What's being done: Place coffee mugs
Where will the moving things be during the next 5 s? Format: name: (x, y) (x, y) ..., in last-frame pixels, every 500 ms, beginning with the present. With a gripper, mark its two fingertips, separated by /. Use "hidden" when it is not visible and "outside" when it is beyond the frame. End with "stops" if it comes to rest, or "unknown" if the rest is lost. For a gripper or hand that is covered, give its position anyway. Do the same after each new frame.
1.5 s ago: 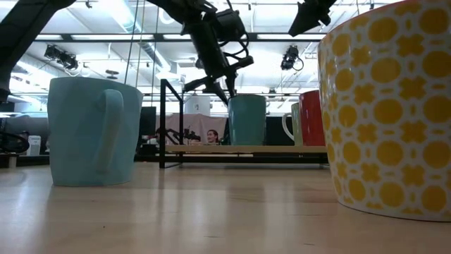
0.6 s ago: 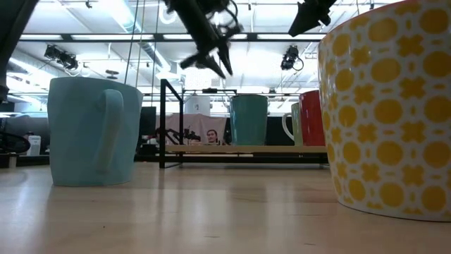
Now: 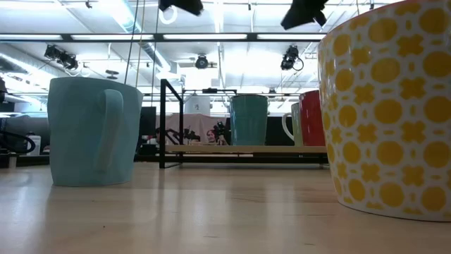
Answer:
glossy teal mug: (249, 120) (249, 120) (249, 120) (249, 120) (249, 120) (252, 120) (258, 121) (263, 122) (268, 122) (273, 122) (277, 122)
robot's left gripper: (199, 14)/(202, 10) (153, 27)/(155, 22) (142, 43)/(143, 38) stops
robot's right gripper: (280, 24)/(283, 28) (248, 44)/(252, 49) (243, 87)/(250, 92) (251, 97)/(258, 100) (253, 101)/(260, 104) (257, 109)/(262, 111) (261, 111)/(262, 111) (268, 113)/(269, 113) (272, 114)/(273, 114) (274, 114)/(274, 114) (276, 116)/(277, 117)

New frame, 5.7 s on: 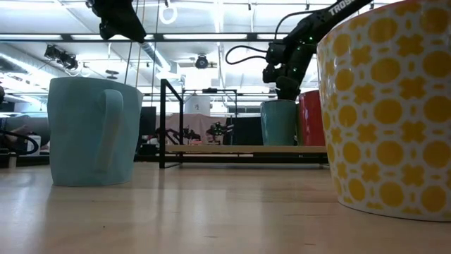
robot's left gripper: (145, 41)/(146, 36) (145, 41)/(146, 36) (144, 40)/(145, 34) (72, 24)/(76, 12) outside outside outside outside outside outside outside
robot's right gripper: (275, 115)/(276, 116) (275, 110)/(275, 111) (268, 77)/(268, 79) (255, 61)/(255, 64) (250, 54)/(249, 57) (250, 53)/(249, 57) (250, 53)/(249, 57) (250, 53)/(249, 57) (250, 53)/(249, 57) (250, 53)/(249, 57) (261, 45)/(260, 49)

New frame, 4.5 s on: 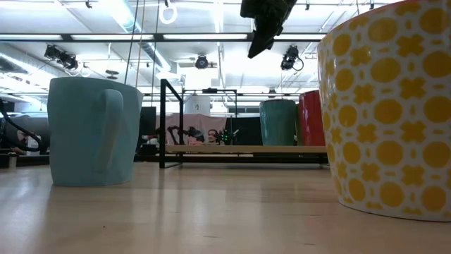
yellow mug with white handle: hidden hidden (197, 3) (234, 46) (250, 95) (258, 107) (263, 111) (268, 114) (273, 116) (278, 117) (281, 117)
robot's left gripper: outside outside outside (232, 52)/(232, 51) (245, 95)/(246, 94) (251, 103)/(251, 102) (252, 105)/(253, 104) (256, 103)/(258, 103) (262, 101)/(264, 100) (267, 98)/(269, 97) (270, 96)/(273, 95)
robot's right gripper: (250, 53)/(249, 57) (261, 45)/(260, 49) (279, 27)/(277, 31) (285, 17)/(284, 22) (287, 18)/(286, 22) stops

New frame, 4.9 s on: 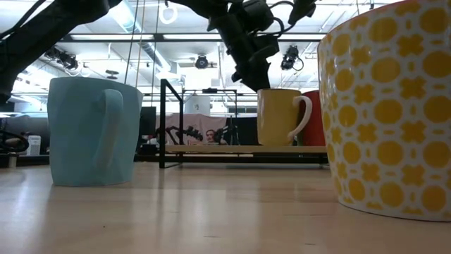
robot's left gripper: (269, 97)/(272, 96) (270, 96)/(273, 95) (270, 96)/(273, 94) (266, 96)/(270, 95) (262, 88)/(266, 87) (231, 59)/(233, 56) (187, 23)/(187, 18) (151, 15)/(151, 7) (92, 52)/(91, 49) (141, 72)/(137, 68) (110, 87)/(106, 84)

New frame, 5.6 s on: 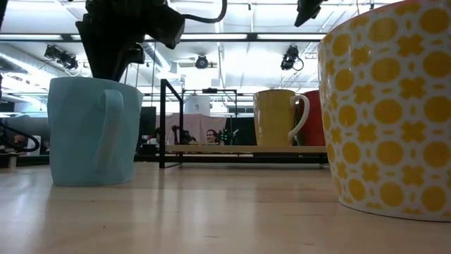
light blue faceted mug: (94, 131) (94, 131) (107, 131) (170, 115) (228, 77) (238, 59) (226, 73) (227, 95) (236, 113) (241, 121) (244, 126)
robot's left gripper: (106, 98)/(102, 95) (118, 105)/(115, 103) (132, 117)/(129, 115) (167, 115)/(166, 114) (233, 65)/(233, 64) (229, 53)/(230, 53) (211, 67)/(212, 67) (212, 90)/(213, 90) (220, 107)/(222, 107) (223, 114)/(225, 113) (226, 118)/(229, 118)
robot's right gripper: (297, 21)/(295, 26) (298, 21)/(296, 26) (299, 21)/(297, 26) (299, 21)/(297, 26) (306, 23)/(304, 28) (308, 23)/(306, 29) (307, 23)/(305, 28) (290, 19)/(289, 23) (285, 16)/(283, 21) stops

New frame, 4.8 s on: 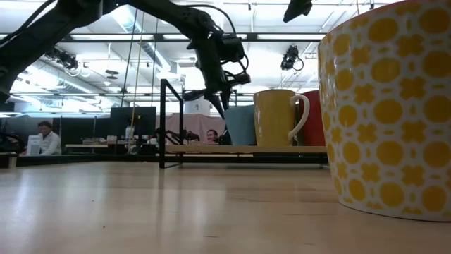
robot's left gripper: (226, 117)/(227, 117) (226, 118)/(229, 117) (226, 118)/(233, 116) (225, 118)/(236, 114) (222, 96)/(232, 91) (210, 39)/(216, 32) outside (152, 21)/(149, 10) (155, 23)/(152, 11) stops
robot's right gripper: (285, 17)/(283, 21) (285, 17)/(283, 21) (285, 17)/(283, 21) (285, 17)/(284, 21) (290, 19)/(289, 23) (304, 12)/(303, 19) outside/(311, 7) (347, 17)/(350, 24) (401, 61)/(410, 62) (402, 93)/(412, 93) (404, 114)/(415, 114)

